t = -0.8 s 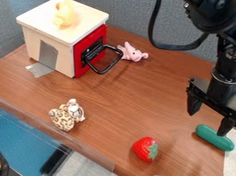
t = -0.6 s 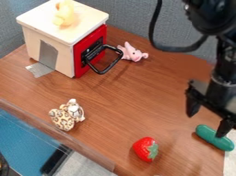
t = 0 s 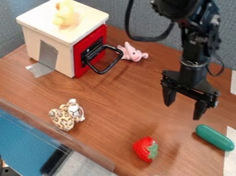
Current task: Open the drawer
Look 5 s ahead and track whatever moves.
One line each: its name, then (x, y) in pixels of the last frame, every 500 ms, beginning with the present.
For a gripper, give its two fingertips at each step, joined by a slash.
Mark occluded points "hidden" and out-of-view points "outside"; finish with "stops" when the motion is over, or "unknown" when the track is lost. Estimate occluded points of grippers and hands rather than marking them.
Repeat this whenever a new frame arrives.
wooden drawer with red front and black handle: (72, 43) (72, 43) (72, 43) (72, 43) (72, 43) (73, 43) (77, 45) (97, 54) (106, 59) (109, 60) (109, 60)
black robot gripper: (167, 106)/(196, 119) (140, 77)/(165, 86) (123, 65)/(146, 74) (113, 63)/(133, 73) (108, 67)/(127, 76) (106, 71)/(119, 79) (108, 77)/(113, 81) (130, 86)/(135, 90) (141, 88)/(146, 93) (146, 85)/(157, 92) (151, 71)/(173, 82)

